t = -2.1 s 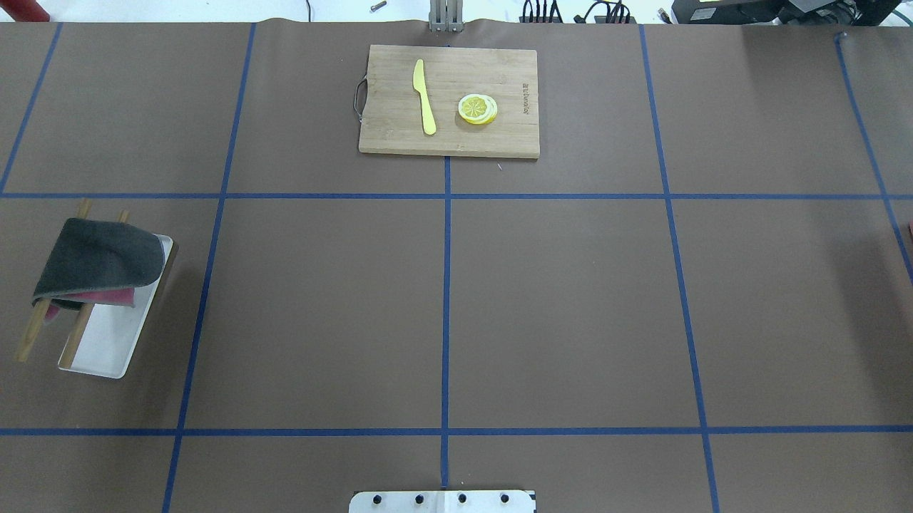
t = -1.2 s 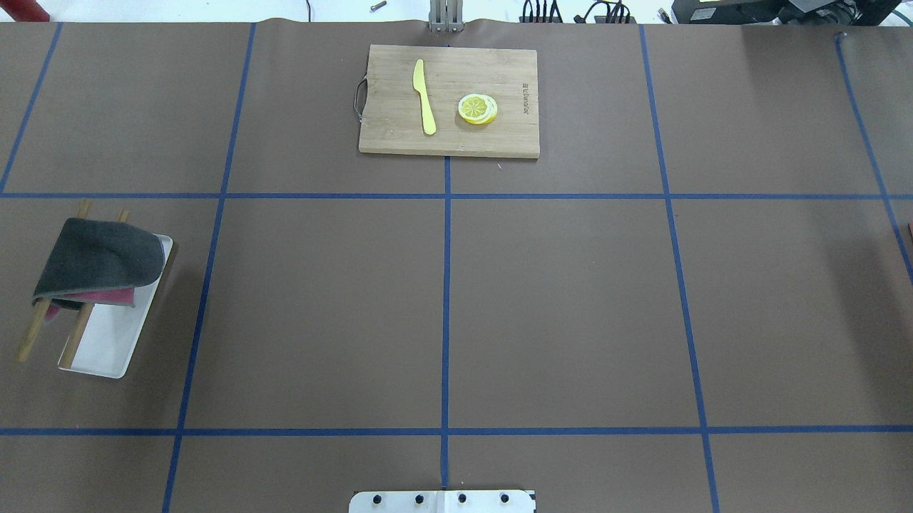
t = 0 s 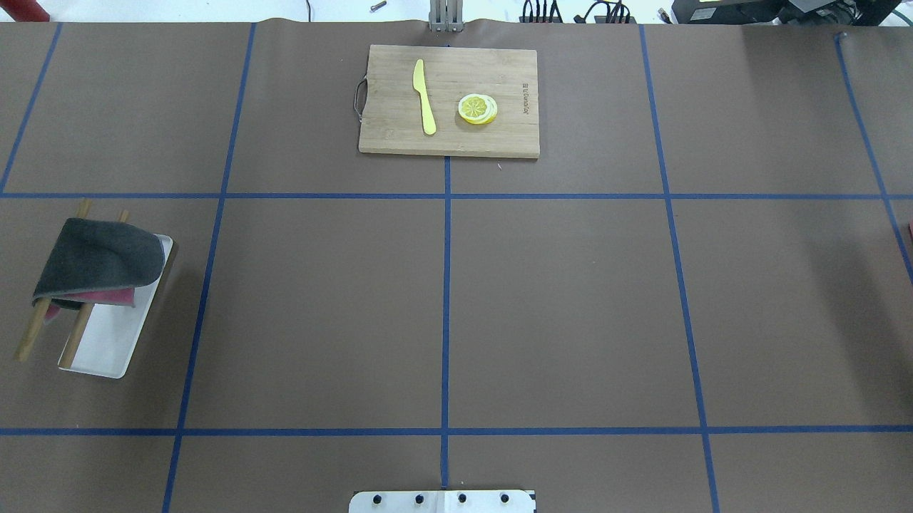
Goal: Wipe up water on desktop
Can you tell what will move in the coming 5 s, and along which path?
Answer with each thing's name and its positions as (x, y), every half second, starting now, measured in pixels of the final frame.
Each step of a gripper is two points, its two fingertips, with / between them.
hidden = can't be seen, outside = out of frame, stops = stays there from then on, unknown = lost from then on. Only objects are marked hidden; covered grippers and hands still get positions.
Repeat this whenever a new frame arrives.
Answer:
grey and pink cloth: (97, 264) (97, 264) (97, 264) (97, 264) (97, 264) (97, 264) (97, 264) (97, 264) (99, 260) (105, 237) (165, 191)
robot's left gripper: outside outside outside outside (4, 214)/(39, 223) (37, 231)/(57, 237) (48, 238)/(64, 244) (57, 243)/(68, 248) (64, 244)/(65, 245) (72, 232)/(73, 232) (135, 154)/(136, 154)
robot's right gripper: outside outside outside (891, 161)/outside (885, 164)/outside (888, 164)/outside (891, 164)/outside (892, 164)/outside (891, 165)/outside (882, 162)/outside (801, 147)/(858, 135)

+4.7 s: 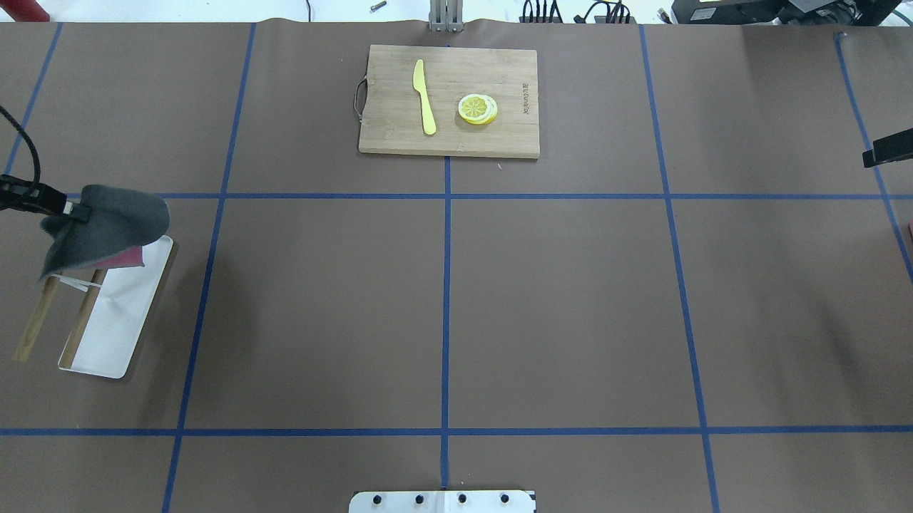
grey and pink cloth: (107, 228) (193, 174) (277, 125) (340, 134) (385, 173) (417, 215) (424, 229) (426, 225) (438, 204) (475, 157) (512, 129)
robot's left gripper: (87, 213)/(88, 213) (160, 129)/(162, 128) (252, 94)/(253, 92) (317, 98)/(318, 96) (368, 127)/(369, 125) (396, 171)/(397, 169) (406, 196)/(408, 194) (407, 198)/(408, 196) (364, 206)/(386, 182) (258, 183)/(300, 157) (105, 146)/(152, 142)
robot's right gripper: (865, 158)/outside (750, 143)/(804, 127) (581, 172)/(632, 144) (481, 229)/(531, 198) (431, 259)/(484, 225) (423, 260)/(463, 233) (430, 251)/(462, 230) (449, 236)/(451, 235) (463, 205)/(465, 204) (497, 142)/(499, 141) (561, 132)/(563, 131)

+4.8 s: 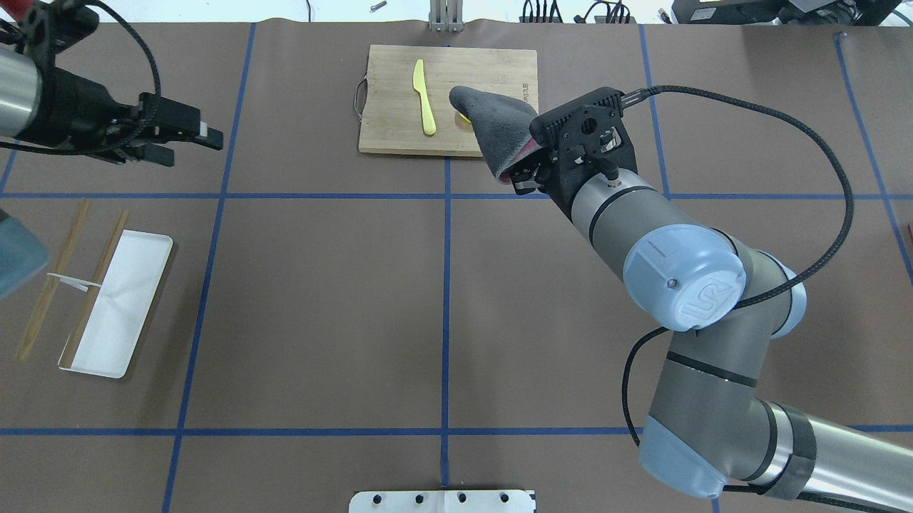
grey and pink cloth: (498, 128) (533, 129) (567, 131) (598, 145) hidden hidden hidden hidden (518, 239) (483, 251) (498, 251)
robot's left gripper: (172, 157)/(217, 143) outside/(45, 141) outside outside outside outside stops
robot's right gripper: (535, 133)/(537, 133) (592, 134)/(594, 133) (614, 140)/(615, 139) (628, 153)/(630, 152) (682, 214)/(684, 214) (703, 255)/(704, 254) (691, 243)/(692, 242) (667, 230)/(668, 228) (595, 229)/(596, 228) (499, 247)/(501, 246) (534, 254)/(535, 253)

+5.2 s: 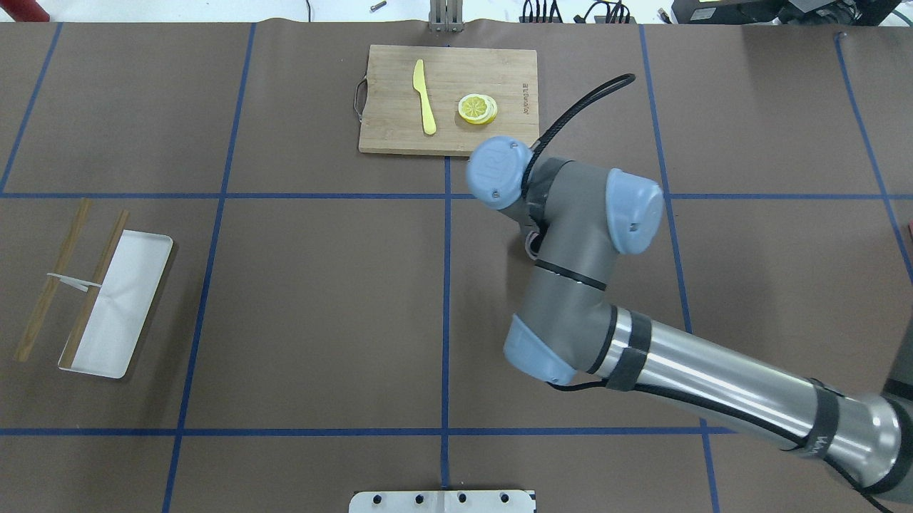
grey and pink cloth: (544, 241) hidden (578, 256) (518, 287) (510, 302) (561, 292) hidden hidden hidden hidden (525, 165)
robot's right gripper: (595, 240)/(596, 239) (726, 225)/(727, 223) (658, 243)/(659, 242) (530, 285)/(531, 284) (544, 309)/(545, 308) (661, 283)/(662, 282) (720, 273)/(721, 271) (639, 284)/(639, 283) (531, 291)/(533, 290) (464, 273)/(465, 273) (574, 166)/(575, 165)

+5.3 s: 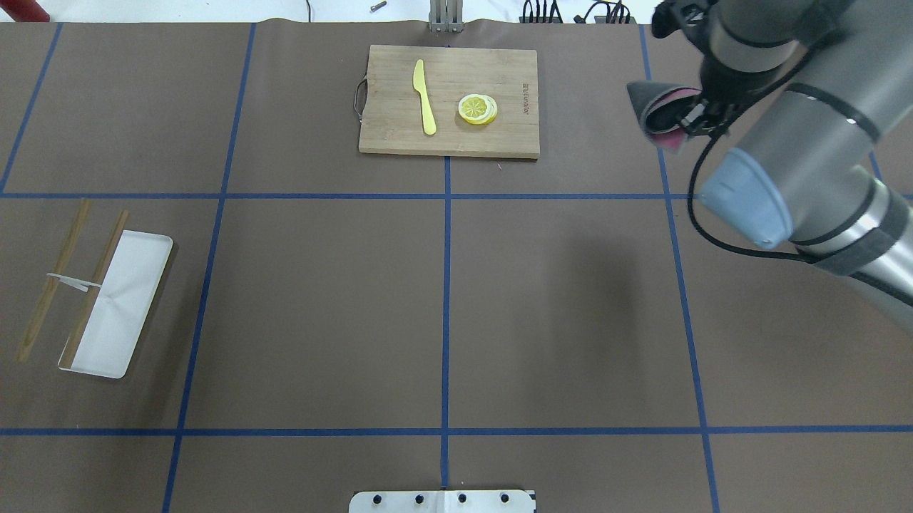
grey and pink cloth: (662, 111) (862, 151) hidden hidden hidden hidden hidden hidden hidden hidden hidden
robot's right gripper: (714, 132)/(715, 131) (912, 181)/outside outside outside outside outside outside outside outside outside outside

